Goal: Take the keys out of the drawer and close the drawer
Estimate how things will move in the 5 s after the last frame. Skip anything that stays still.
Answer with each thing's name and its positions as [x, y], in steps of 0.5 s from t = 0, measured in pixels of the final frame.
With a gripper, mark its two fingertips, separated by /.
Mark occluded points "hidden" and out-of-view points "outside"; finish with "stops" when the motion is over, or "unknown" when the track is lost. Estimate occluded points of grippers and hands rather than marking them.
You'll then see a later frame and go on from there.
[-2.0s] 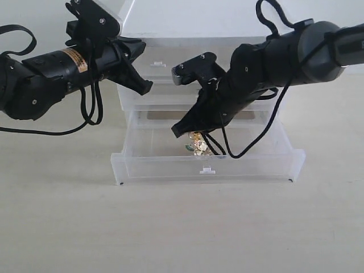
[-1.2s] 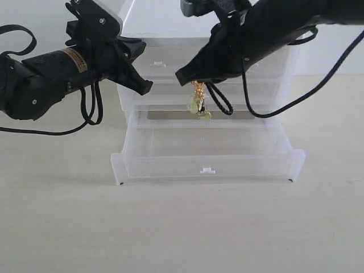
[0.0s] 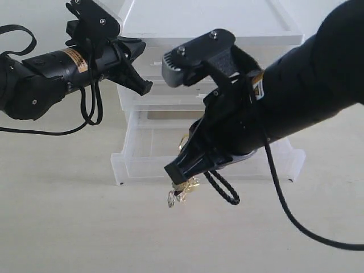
gold keychain with black loop: [199, 180] [202, 206] [206, 232] [207, 242] stops
wide clear plastic drawer: [207, 148] [207, 148] [207, 148] [207, 148] [207, 148] [207, 148] [207, 148] [207, 148] [207, 146] [205, 140] [203, 130]
robot's left gripper: [141, 45]/[143, 46] [141, 45]/[143, 46] [141, 44]/[143, 46] [135, 44]/[152, 60] [117, 31]/[131, 41] [120, 139]/[122, 141] [128, 190]/[130, 191] [136, 189]/[138, 190] [148, 178]/[150, 179] [136, 157]/[138, 158] [147, 147]/[148, 148]
robot's right gripper: [186, 156]/[191, 153] [188, 200]/[213, 178] [232, 161]/[232, 161] [224, 154]/[224, 154] [247, 141]/[247, 141] [248, 156]/[248, 156] [247, 185]/[247, 185] [240, 185]/[240, 185] [230, 175]/[230, 175] [234, 157]/[234, 157] [223, 146]/[223, 146]

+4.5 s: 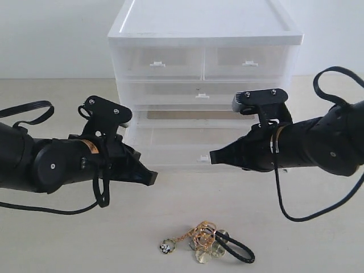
wide clear plastic drawer: [205, 140] [203, 130] [202, 124] [201, 119] stops
robot's left gripper: [136, 157]/[138, 158] [147, 147]/[148, 148] [138, 133]/[140, 134] [142, 126]/[144, 127] [148, 117]/[149, 117] [146, 114]/[148, 115] [109, 117]/[111, 118] [92, 150]/[94, 151] [59, 182]/[60, 184] [59, 184]/[61, 186] outside
robot's right gripper: [234, 157]/[234, 157] [223, 146]/[223, 146] [215, 135]/[216, 135] [210, 125]/[210, 125] [207, 116]/[207, 116] [213, 123]/[213, 123] [250, 122]/[250, 122] [282, 145]/[282, 145] [283, 171]/[283, 171] stops

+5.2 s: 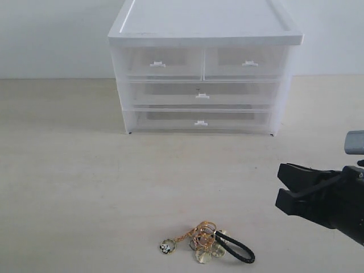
robot's right gripper: [284, 170]/[284, 170] [284, 170]/[284, 170] [284, 170]/[284, 170] [283, 170]/[284, 170] [283, 170]/[284, 170] [286, 166]/[286, 166] [325, 172]/[325, 172] outside outside outside outside

